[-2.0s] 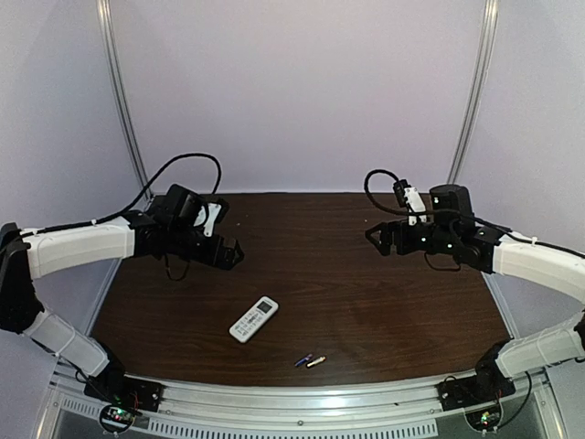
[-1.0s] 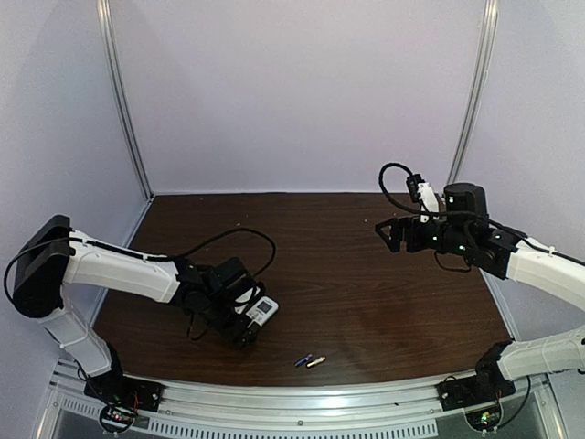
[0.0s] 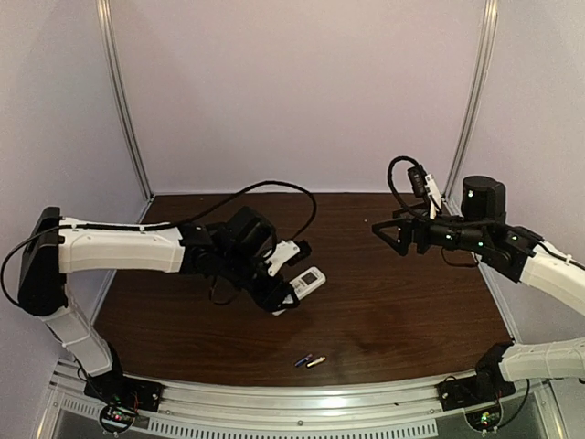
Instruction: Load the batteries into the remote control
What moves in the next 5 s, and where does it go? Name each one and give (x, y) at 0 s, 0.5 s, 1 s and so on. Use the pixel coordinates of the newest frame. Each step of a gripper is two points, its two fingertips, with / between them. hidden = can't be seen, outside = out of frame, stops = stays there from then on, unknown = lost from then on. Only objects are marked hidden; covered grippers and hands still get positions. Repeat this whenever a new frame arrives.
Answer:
white remote control: (298, 291) (293, 263) (298, 259) (302, 254) (301, 248) (304, 244) (309, 242) (311, 239) (310, 237) stops
robot's left gripper: (286, 291)/(297, 304) (281, 262)/(290, 278) (281, 250)/(291, 267) (290, 253)/(300, 272) (284, 238)/(304, 271) (280, 224)/(301, 269) (289, 231)/(297, 260) (295, 230)/(298, 242) (297, 228)/(298, 237) (306, 237)/(309, 247) (298, 235)/(302, 244)
robot's right gripper: (373, 228)/(392, 215) (360, 224)/(376, 216) (328, 228)/(343, 237) (311, 235)/(320, 241) (311, 236)/(315, 239) (324, 221)/(328, 226) (327, 230)/(330, 236) (327, 227)/(329, 233) (325, 220)/(330, 236) (356, 181)/(364, 207) (373, 178)/(388, 186)

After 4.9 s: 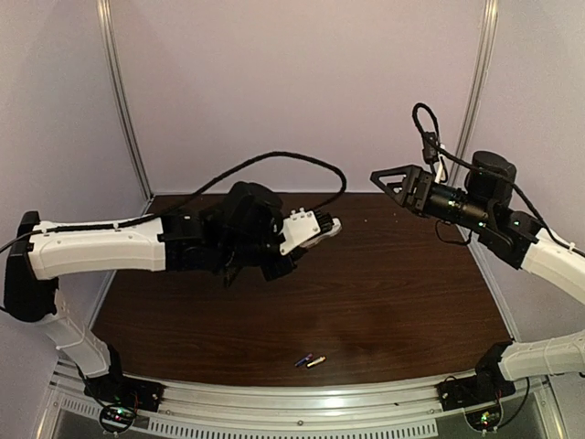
white remote control: (310, 236) (306, 223) (309, 225) (314, 228) (314, 228) (318, 233) (324, 243) (325, 259) (320, 274) (318, 278) (316, 280)
white battery cover: hidden (298, 226) (302, 232) (308, 235) (309, 234) (312, 240) (318, 250) (319, 265) (314, 278) (312, 282) (310, 283)
robot's left gripper: (300, 241)/(305, 251) (305, 238)/(306, 245) (310, 242)/(309, 248) (318, 247)/(316, 252) (318, 246)/(317, 250) (293, 211)/(295, 233) (256, 206)/(266, 247) (278, 261)/(276, 289) (298, 283)/(294, 299) (301, 287)/(298, 300) (303, 291)/(300, 303)
robot's right gripper: (372, 176)/(387, 186) (370, 187)/(379, 186) (346, 210)/(344, 199) (323, 220)/(323, 212) (320, 216)/(320, 214) (330, 204)/(330, 203) (338, 214)/(339, 216) (329, 247)/(331, 250) (321, 259)/(322, 262) (317, 264)/(319, 267) (316, 266)/(318, 270)

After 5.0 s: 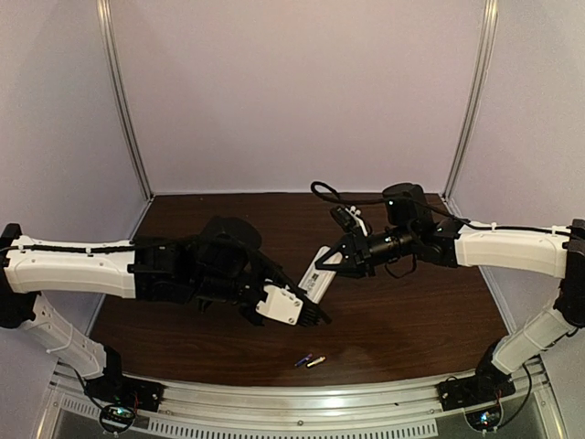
white remote control: (315, 280) (315, 281) (313, 283) (313, 284) (313, 284) (313, 283) (314, 283) (311, 279) (317, 273) (321, 260) (321, 259)
white battery cover: (310, 284) (309, 284) (308, 286) (307, 286) (307, 286) (307, 286) (305, 284) (303, 283) (309, 276) (314, 261) (314, 260)
robot's left gripper: (304, 291)/(300, 303) (304, 289)/(300, 300) (304, 272)/(301, 284) (304, 280)/(298, 301) (306, 283)/(299, 305) (305, 285)/(299, 304) (300, 273)/(296, 293) (300, 276)/(295, 297) (297, 263)/(295, 296) (304, 241)/(314, 267) (304, 253)/(312, 269)
robot's right gripper: (316, 266)/(318, 270) (315, 266)/(318, 270) (313, 268)/(316, 272) (313, 269)/(315, 272) (313, 269)/(315, 272) (314, 270)/(316, 273) (314, 268)/(316, 271) (314, 263)/(315, 267) (321, 258)/(322, 262) (326, 244)/(327, 249) (326, 244)/(327, 249)

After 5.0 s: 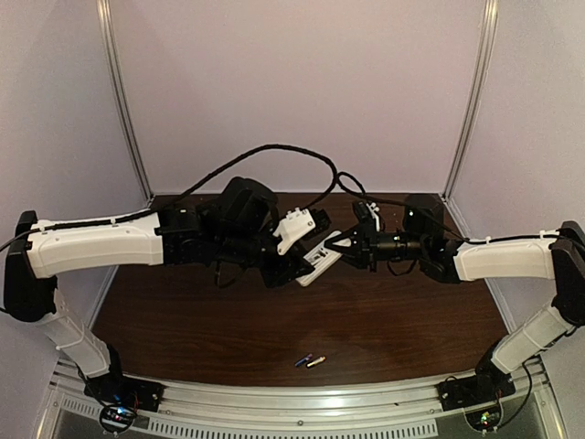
white remote control: (321, 259) (322, 256) (336, 258) (348, 258) (353, 264) (355, 267) (359, 277) (364, 289) (369, 292) stops
white battery cover: (314, 260) (312, 261) (293, 248) (266, 283) (266, 298) (258, 300) (258, 300) hidden hidden (258, 300) (258, 300)
robot's left gripper: (304, 253)/(312, 269) (306, 258)/(309, 264) (293, 251)/(293, 251) (265, 283)/(266, 283) (266, 299)/(266, 299) (253, 300)/(258, 300) (242, 267)/(257, 272) (280, 340)/(286, 353) (293, 349)/(298, 362) (296, 351)/(300, 365) (295, 357)/(298, 366)
robot's right gripper: (326, 244)/(327, 249) (327, 241)/(328, 246) (341, 244)/(342, 248) (353, 244)/(354, 247) (358, 251)/(359, 254) (361, 254)/(361, 256) (363, 262)/(364, 265) (369, 277)/(371, 280) (373, 280)/(375, 283) stops

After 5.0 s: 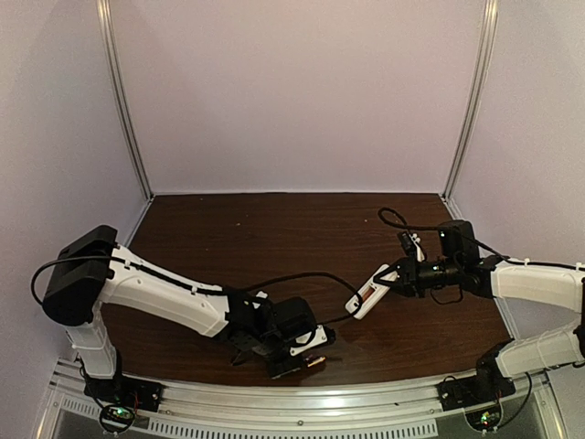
white remote control: (371, 292) (372, 294) (371, 299) (360, 298) (354, 301) (351, 303) (350, 304) (349, 304) (348, 304) (347, 306) (342, 310)
blue and purple battery: (303, 360) (303, 360) (307, 336) (332, 305) (342, 306) (340, 306) (339, 309) (339, 308) (340, 307) (337, 311) (332, 316)
robot's left gripper: (295, 357)/(298, 366) (297, 356)/(298, 360) (299, 338)/(300, 341) (326, 307)/(328, 309) (334, 313)/(336, 315) (330, 310)/(332, 312) (331, 313)/(334, 315) (334, 309)/(336, 311) (332, 309)/(337, 312) (328, 303)/(341, 312) (316, 282)/(329, 298)
robot's right gripper: (375, 279)/(377, 282) (375, 281)/(378, 284) (375, 286)/(377, 290) (364, 285)/(366, 289) (357, 288)/(359, 292) (354, 291)/(357, 294) (353, 291)/(355, 295) (351, 292)/(353, 296) (350, 292)/(353, 296) (350, 293)/(352, 297) (346, 297)/(348, 301)

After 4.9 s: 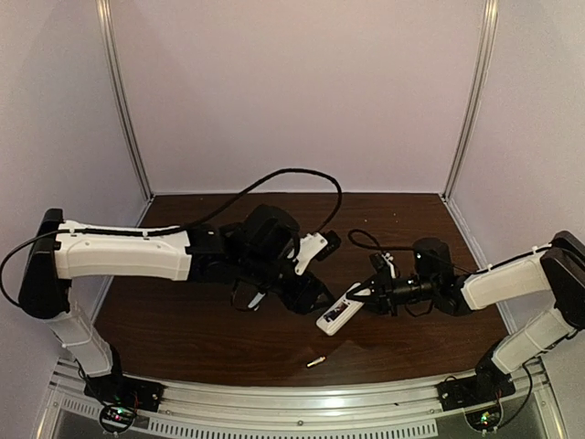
white remote control: (343, 309) (341, 314) (342, 325) (341, 333) (340, 336) (339, 336) (338, 336) (338, 336) (339, 335) stops
blue and purple battery: (333, 316) (331, 320) (333, 334) (332, 342) (332, 345) (332, 346) (331, 346) (332, 344) (333, 342) (334, 340) (335, 337)
robot's left gripper: (319, 287)/(333, 302) (304, 290)/(307, 314) (316, 310)/(313, 343) (323, 314)/(321, 354) (324, 319)/(326, 359) (325, 321)/(328, 357) (324, 325)/(328, 356) (327, 326)/(330, 351) (326, 330)/(329, 348) (328, 334)/(331, 348) (328, 335)/(331, 345)
robot's right gripper: (347, 296)/(349, 301) (345, 299)/(346, 305) (342, 312)/(344, 316) (340, 321)/(342, 324) (339, 321)/(340, 325) (338, 322)/(340, 326) (337, 321)/(339, 325) (337, 321)/(338, 325) (336, 320)/(338, 324) (337, 319)/(339, 322) (338, 314)/(340, 318)

